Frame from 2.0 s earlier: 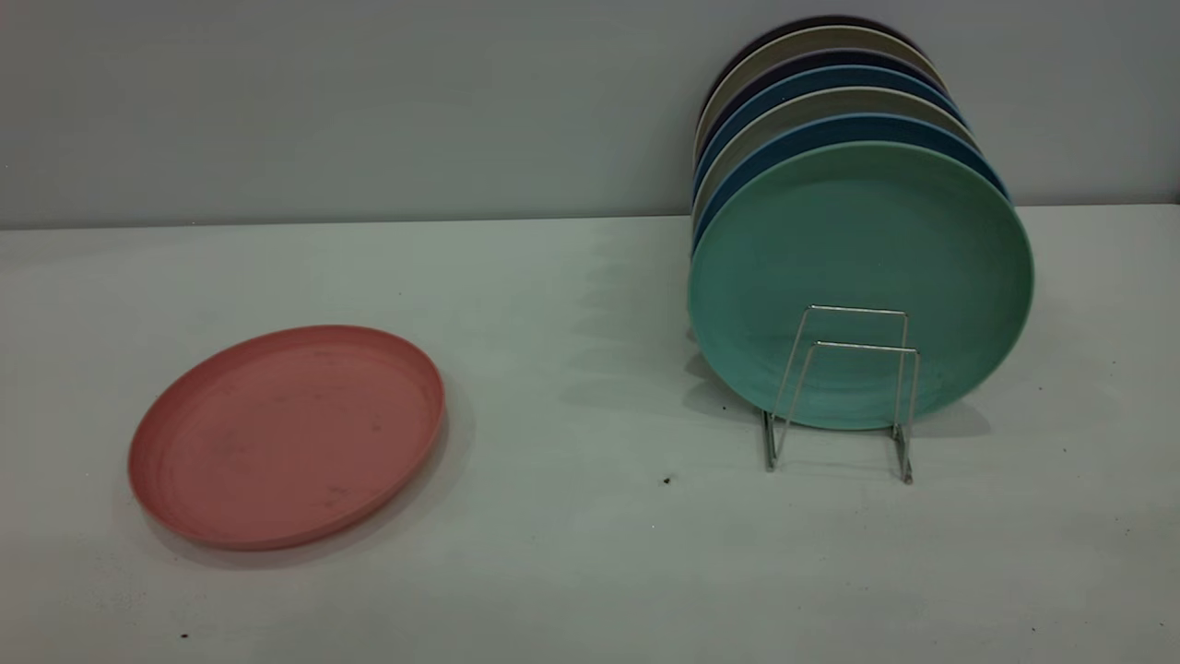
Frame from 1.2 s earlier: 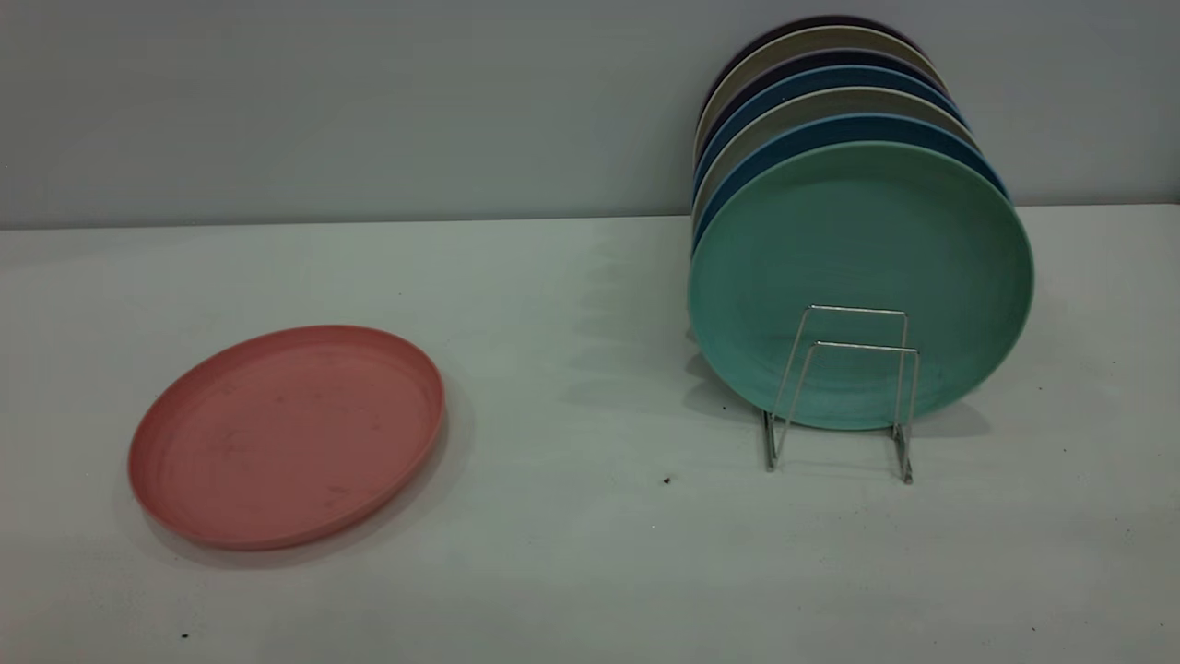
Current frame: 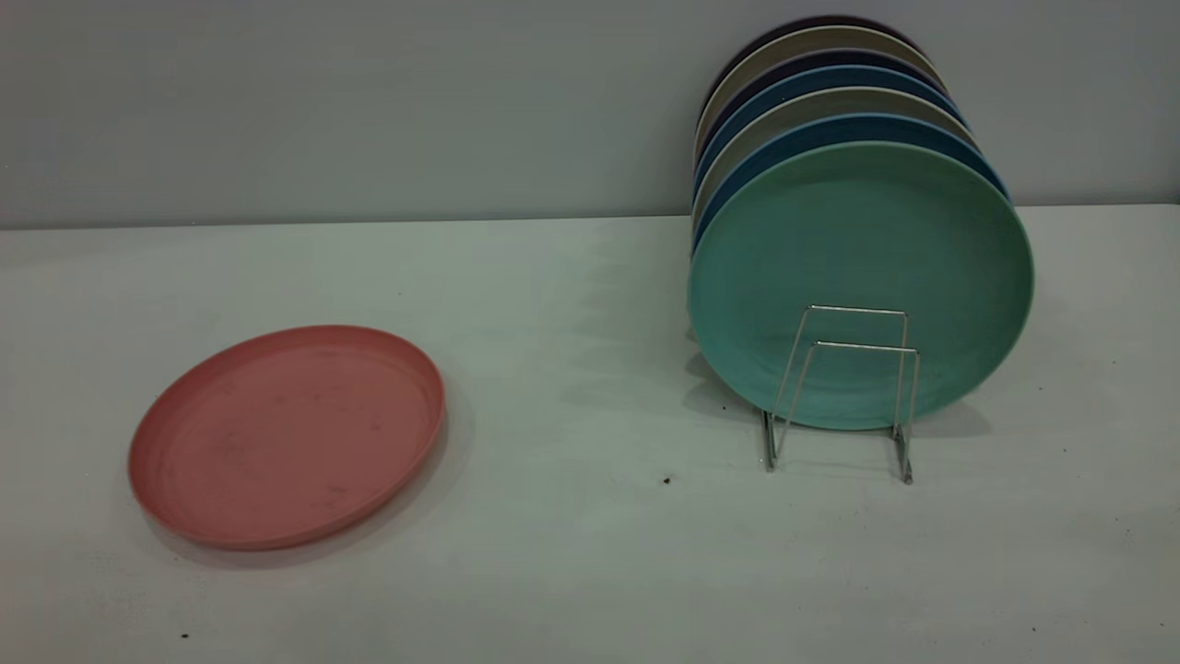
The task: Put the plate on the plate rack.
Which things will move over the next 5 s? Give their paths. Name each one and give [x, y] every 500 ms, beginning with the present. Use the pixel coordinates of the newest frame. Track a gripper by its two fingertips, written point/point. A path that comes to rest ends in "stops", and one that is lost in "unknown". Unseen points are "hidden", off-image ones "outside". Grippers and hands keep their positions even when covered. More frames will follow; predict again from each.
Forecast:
pink plate: [288, 437] [288, 437] [288, 437] [288, 437] [288, 437] [288, 437] [288, 437] [286, 438] [282, 441] [285, 442] [338, 432]
robot's left gripper: outside outside outside outside outside outside [49, 387]/[89, 394] [126, 416]/[160, 422] [149, 448]/[179, 452] [176, 417]/[186, 419] [279, 310]/[281, 311]
robot's right gripper: outside outside outside outside outside outside [1052, 251]/[1102, 248] [1043, 196]/[1095, 193] [1042, 194]/[1095, 191] [1042, 195]/[1094, 192] [1036, 246]/[1080, 236]

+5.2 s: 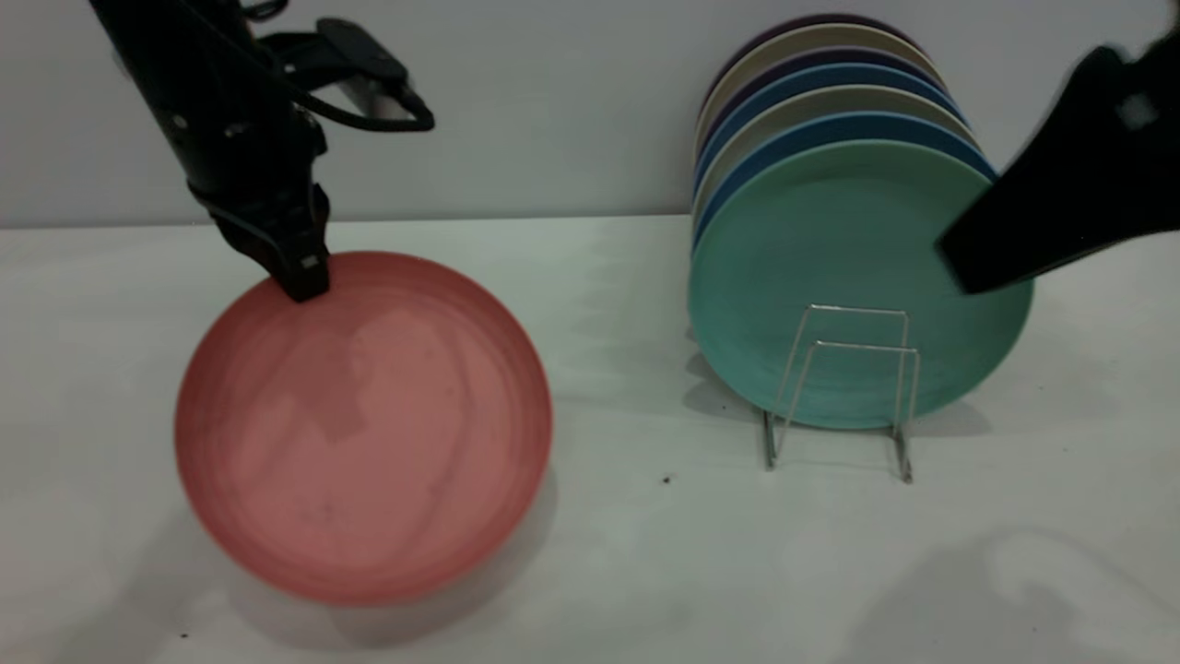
pink plate: [363, 428] [382, 461] [438, 507] [473, 532] [467, 528] [480, 548] [566, 556] [714, 461] [845, 288] [873, 199] [857, 181]
robot's left gripper: [311, 286]/[312, 287] [327, 283]/[327, 285] [412, 293]/[413, 295] [438, 304]/[438, 307] [443, 299]/[443, 301] [443, 299]/[444, 305] [342, 266]/[394, 353] [95, 229]/[167, 263] [60, 221]/[119, 237] [62, 220]/[121, 235] [70, 213]/[130, 228]
robot's right gripper: [965, 261]/[1002, 252] [799, 347]/[841, 327] [723, 349]/[773, 332] [652, 395]/[704, 376] [594, 390]/[631, 384] [585, 421]/[593, 419] [649, 471]/[656, 466] [762, 357]/[767, 350] [903, 139]/[907, 127] [918, 36]/[920, 20] [887, 60]/[887, 45]

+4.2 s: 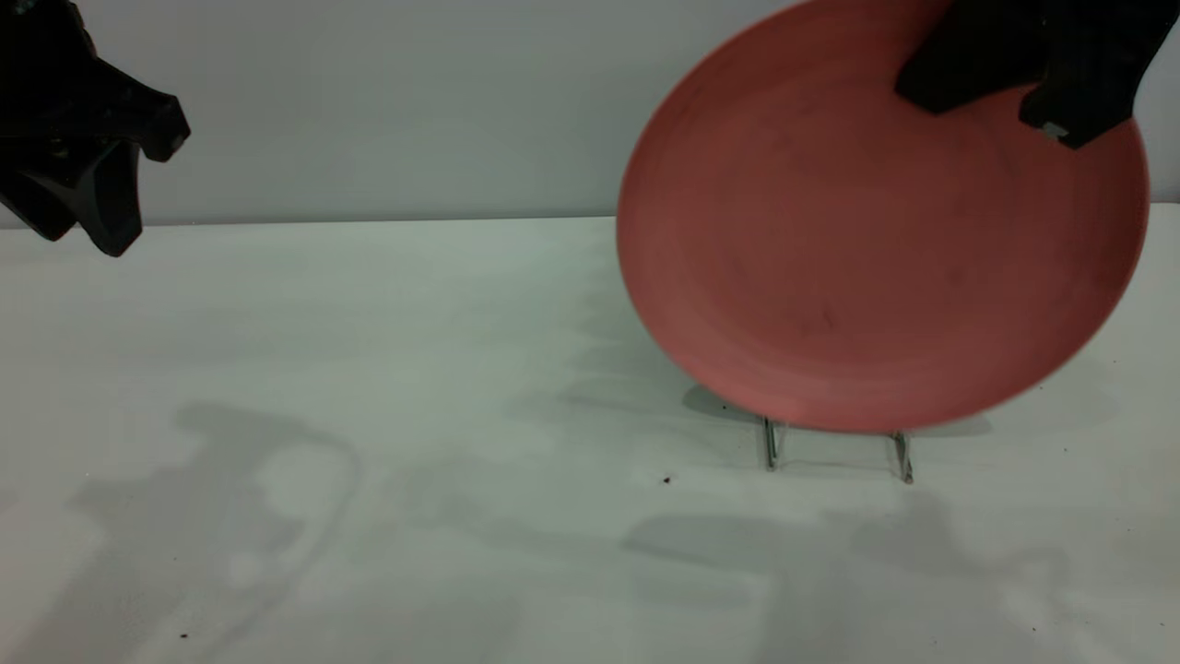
pink plate: [881, 208] [865, 191] [849, 173] [837, 179] [885, 172] [880, 216] [859, 273] [868, 318] stops
robot's left gripper: [62, 220]/[120, 236] [67, 215]/[126, 230] [70, 213]/[130, 227] [71, 213]/[130, 227] [71, 213]/[130, 227] [76, 216]/[135, 229] [78, 217]/[137, 229] [78, 217]/[137, 229] [78, 217]/[137, 229] [42, 226]/[103, 240] outside
robot's right gripper: [921, 86]/[925, 72] [907, 9]/outside [867, 50]/[868, 35] [858, 74]/[858, 60] [915, 60]/[916, 46] [909, 118]/[911, 106] [882, 180]/[884, 168] [872, 226]/[876, 196] [880, 190]/[892, 135] [963, 111]/[991, 58] outside

